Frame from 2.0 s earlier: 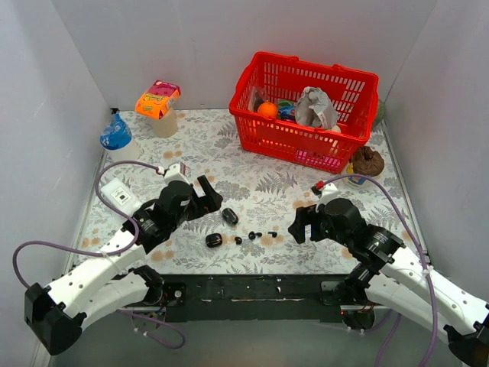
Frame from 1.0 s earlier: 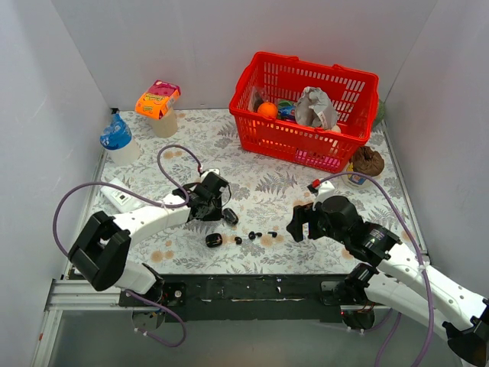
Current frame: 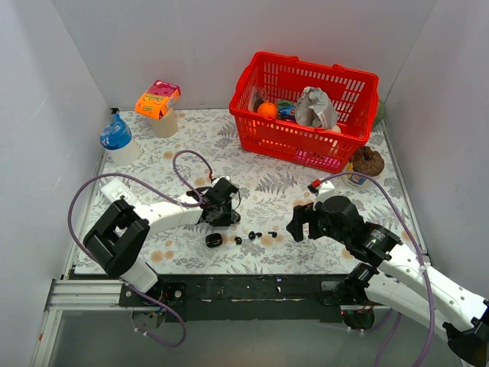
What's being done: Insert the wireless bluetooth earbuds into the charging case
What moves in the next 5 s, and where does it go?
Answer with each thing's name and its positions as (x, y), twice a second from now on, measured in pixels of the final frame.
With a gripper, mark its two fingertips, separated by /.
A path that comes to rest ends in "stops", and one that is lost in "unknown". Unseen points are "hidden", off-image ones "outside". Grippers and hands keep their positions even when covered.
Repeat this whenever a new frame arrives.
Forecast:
robot's left gripper: (227, 223)/(229, 223) (214, 216)/(237, 215) (212, 213)/(239, 218) (217, 208)/(243, 215) (217, 210)/(242, 218) (220, 212)/(242, 222) (223, 213)/(241, 221) (219, 208)/(236, 215) (231, 207)/(243, 221) (238, 207)/(249, 225) (238, 204)/(250, 222)
robot's right gripper: (287, 226)/(308, 218) (287, 227)/(308, 219) (287, 228)/(307, 219) (286, 229)/(306, 220) (286, 230)/(306, 221) (286, 230)/(306, 221) (286, 229)/(306, 220) (284, 225)/(305, 215) (267, 205)/(284, 192) (246, 213)/(264, 201) (238, 216)/(258, 205)

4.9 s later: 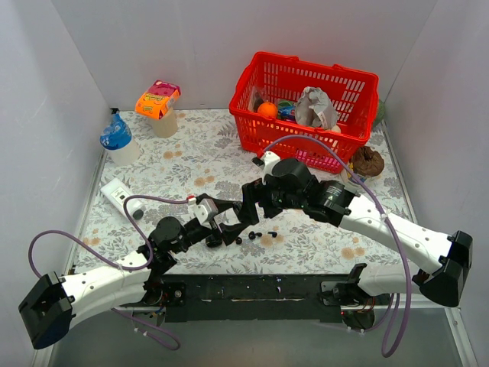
black oval charging case: (240, 211) (239, 212) (240, 210) (241, 210) (241, 209) (243, 208) (252, 199) (261, 208) (260, 215) (254, 214) (252, 214)
robot's left gripper: (238, 204)/(250, 222) (238, 204)/(249, 223) (236, 204)/(248, 222) (236, 203)/(248, 221) (236, 203)/(248, 221) (236, 202)/(248, 220) (230, 195)/(251, 214) (245, 196)/(253, 222) (254, 209)/(254, 228) (254, 215)/(253, 228) (254, 216)/(252, 229)
robot's right gripper: (238, 216)/(258, 205) (239, 215)/(259, 205) (242, 211)/(262, 202) (246, 207)/(260, 201) (245, 208)/(255, 203) (249, 205)/(249, 205) (257, 194)/(257, 194) (272, 198)/(272, 198) (265, 207)/(265, 207) (258, 206)/(258, 206) (256, 206)/(256, 206)

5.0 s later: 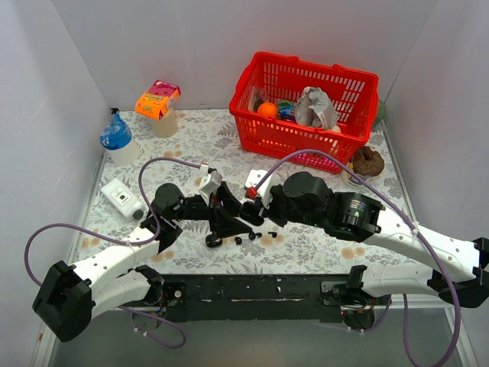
black oval charging case: (251, 214) (249, 213) (249, 213) (247, 213) (236, 212) (222, 213) stops
robot's left gripper: (254, 216)/(252, 229) (253, 216)/(252, 226) (253, 217)/(252, 224) (251, 218)/(251, 225) (245, 215)/(246, 222) (226, 216)/(228, 223) stops
robot's right gripper: (256, 206)/(256, 206) (254, 206)/(254, 206) (253, 207)/(253, 207) (250, 210)/(254, 201) (262, 197)/(272, 186) (280, 237)/(289, 231) (265, 235)/(272, 231) (259, 235)/(265, 230) (245, 239)/(252, 233) stops

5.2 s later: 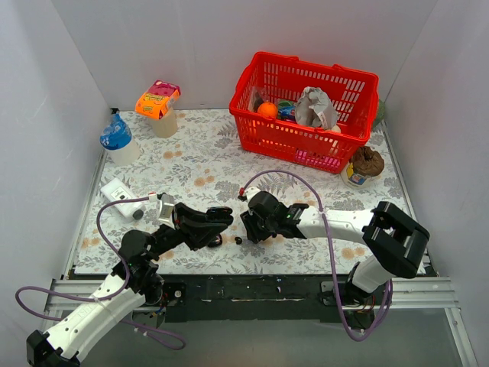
black oval charging case: (219, 214) (220, 215) (221, 214) (226, 211) (244, 214) (247, 221) (248, 224) (248, 225) (249, 225) (245, 224) (241, 223)
black earbud: hidden hidden hidden (262, 227) (267, 235) hidden hidden hidden hidden hidden hidden
robot's left gripper: (224, 217)/(227, 224) (225, 218)/(227, 224) (226, 218)/(228, 224) (228, 214)/(230, 220) (249, 221)/(248, 229) (250, 226)/(248, 234) (249, 229)/(247, 237) (250, 230)/(247, 238) (250, 229)/(249, 237) (251, 226)/(250, 234) (244, 227)/(243, 235)
robot's right gripper: (248, 237)/(256, 232) (253, 234)/(256, 232) (259, 231)/(259, 231) (260, 222)/(260, 222) (275, 239)/(275, 239) (258, 227)/(258, 227) (247, 222)/(247, 222) (245, 221)/(245, 221) (243, 220)/(243, 220) (243, 221)/(244, 214) (274, 195)/(279, 188)

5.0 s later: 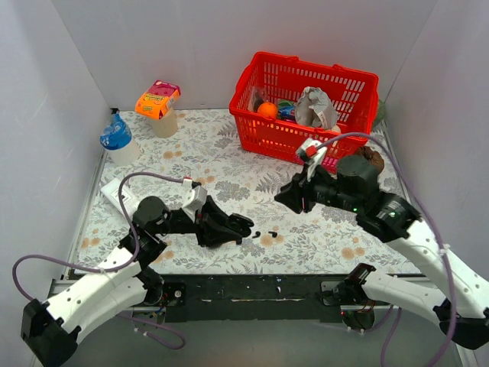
black oval charging case: (241, 223) (233, 223) (232, 222) (231, 222) (230, 222) (230, 222) (231, 221) (234, 213) (236, 210) (236, 207) (232, 206)
black earbud: (238, 240) (238, 240) (238, 240) (238, 240) (237, 240) (236, 241) (242, 236) (264, 214) (275, 215) (276, 210) (274, 206)
robot's left gripper: (243, 228)/(242, 236) (236, 226)/(237, 234) (234, 225)/(234, 234) (233, 225)/(234, 234) (233, 226)/(233, 234) (233, 226)/(233, 234) (233, 226)/(234, 234) (236, 217)/(238, 225) (242, 213)/(243, 220) (240, 212)/(241, 219) (234, 210)/(236, 217)
robot's right gripper: (273, 197)/(279, 190) (249, 238)/(253, 234) (241, 238)/(248, 233) (237, 238)/(244, 233) (235, 238)/(240, 234) (233, 238)/(235, 237) (238, 237)/(238, 237) (261, 208)/(261, 208) (279, 208)/(279, 208) (270, 206)/(270, 206) (277, 203)/(277, 203)

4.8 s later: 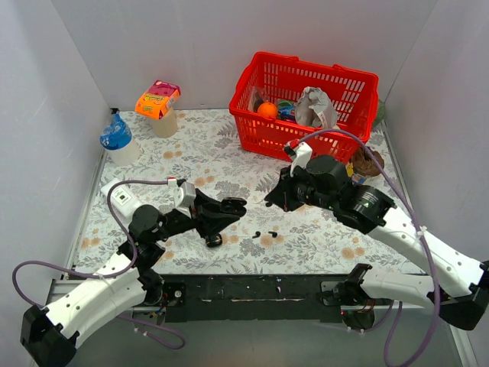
black oval charging case: (234, 206) (228, 208) stops
black earbud: (269, 203) (283, 210) (283, 214) (286, 216) (286, 216) (282, 216) (278, 216) (277, 215) hidden hidden hidden
robot's left gripper: (237, 208)/(239, 216) (231, 211)/(234, 218) (229, 210)/(231, 218) (228, 212)/(230, 220) stops
robot's right gripper: (268, 196)/(268, 196) (285, 206)/(285, 206) (285, 209)/(289, 212) (285, 211)/(296, 215) (296, 223)/(296, 223) (286, 217)/(286, 217) (276, 218)/(276, 218) (270, 209)/(280, 205) (268, 217)/(277, 212) (268, 217)/(277, 213) (273, 213)/(279, 210)

